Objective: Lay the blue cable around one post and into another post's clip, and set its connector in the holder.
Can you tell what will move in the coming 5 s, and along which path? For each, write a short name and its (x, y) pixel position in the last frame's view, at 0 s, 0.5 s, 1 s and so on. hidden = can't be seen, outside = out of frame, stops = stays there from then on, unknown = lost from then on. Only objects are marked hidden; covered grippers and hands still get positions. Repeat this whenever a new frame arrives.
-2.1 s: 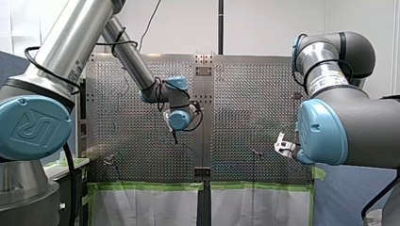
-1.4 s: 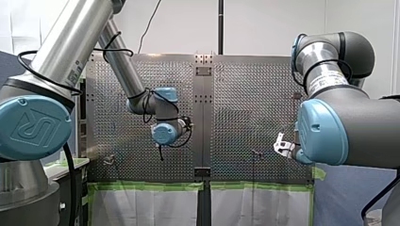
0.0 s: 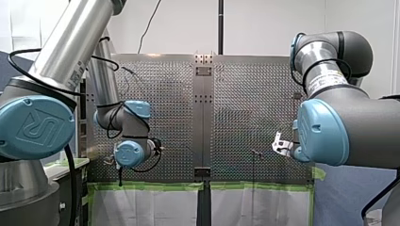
robot's right gripper: (287, 148) (284, 140) (281, 132) (274, 127) (273, 114) (275, 97) (288, 89) (299, 94) stops

